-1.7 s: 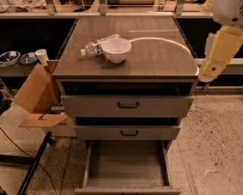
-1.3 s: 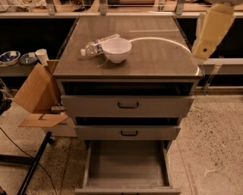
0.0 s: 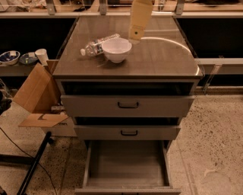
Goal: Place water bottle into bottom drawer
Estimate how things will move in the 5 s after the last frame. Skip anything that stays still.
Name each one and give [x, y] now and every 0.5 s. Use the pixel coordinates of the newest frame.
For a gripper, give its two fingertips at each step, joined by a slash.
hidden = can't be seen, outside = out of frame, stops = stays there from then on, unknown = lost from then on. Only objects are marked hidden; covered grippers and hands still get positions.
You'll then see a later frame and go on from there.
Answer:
robot gripper with yellow fingers: [134, 43]/[136, 37] [119, 41]/[121, 35] [110, 43]/[112, 37] [106, 45]/[108, 38] [103, 43]/[104, 37] [97, 42]/[99, 35] [95, 44]/[96, 37] [93, 48]/[95, 40] [93, 50]/[94, 42] [92, 53]/[93, 44] [90, 55]/[91, 45]

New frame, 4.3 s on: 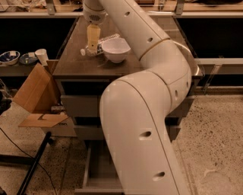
clear plastic water bottle: [101, 46] [101, 46] [101, 46] [101, 46] [101, 46] [101, 46] [101, 46] [101, 46] [102, 44] [104, 39] [108, 23]
robot gripper with yellow fingers: [93, 51]/[94, 43] [90, 55]/[92, 45] [91, 56]/[92, 46] [92, 58]/[92, 46] [93, 59]/[93, 47] [94, 61]/[94, 47] [95, 62]/[94, 47] [94, 58]/[93, 47] [94, 53]/[93, 44] [96, 47]/[94, 38] [99, 33]/[98, 24]

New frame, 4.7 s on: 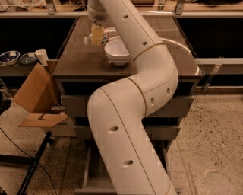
clear plastic water bottle: [105, 36] [110, 17] [107, 11] [101, 13] [95, 14] [92, 31] [90, 28] [87, 19] [88, 18] [91, 22] [93, 31]
robot gripper with yellow fingers: [96, 45]/[95, 35] [100, 27]/[99, 18] [96, 22]/[96, 12] [89, 22]/[89, 12] [81, 23]/[82, 12] [78, 39]/[80, 28] [76, 37]/[78, 26] [73, 31]/[75, 18] [73, 30]/[75, 17] [74, 34]/[76, 20] [75, 44]/[77, 29]

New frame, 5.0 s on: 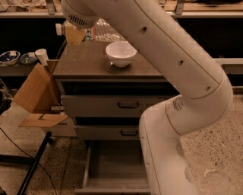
clear plastic water bottle: [93, 31] [98, 43] [100, 55] [96, 64] [92, 75] [88, 87] [86, 94] [85, 97] [85, 100] [84, 102] [79, 110]
robot gripper with yellow fingers: [75, 44]/[77, 29] [77, 56]/[80, 40] [79, 67]/[82, 51] [76, 76]/[79, 61] [73, 86]/[76, 72] [68, 97]/[72, 83] [65, 103]/[70, 90] [65, 106]/[69, 92] [65, 108]/[70, 94] [63, 109]/[69, 96] [60, 116]/[65, 104]

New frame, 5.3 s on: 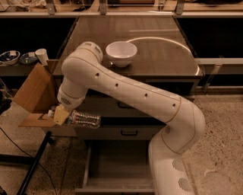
clear plastic water bottle: [76, 118] [77, 133] [78, 148] [81, 160] [87, 166] [96, 167] [101, 170] [105, 173] [109, 169] [112, 162] [114, 157]
robot gripper with yellow fingers: [57, 124]/[63, 112] [58, 138]/[64, 127] [59, 152]/[66, 141] [63, 162]/[69, 152] [71, 166]/[77, 157] [79, 166]/[86, 158] [85, 170]/[91, 161] [91, 175]/[96, 166] [97, 172]/[101, 163] [101, 165]/[105, 157] [103, 160]/[107, 152]

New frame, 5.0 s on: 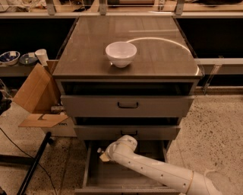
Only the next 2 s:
clear plastic water bottle: [114, 157] [115, 159] [116, 161] [114, 167] [109, 180]
robot gripper with yellow fingers: [103, 160]/[107, 152] [103, 162]/[108, 154] [104, 164]/[108, 156] [102, 168]/[111, 155] [98, 177]/[117, 150]

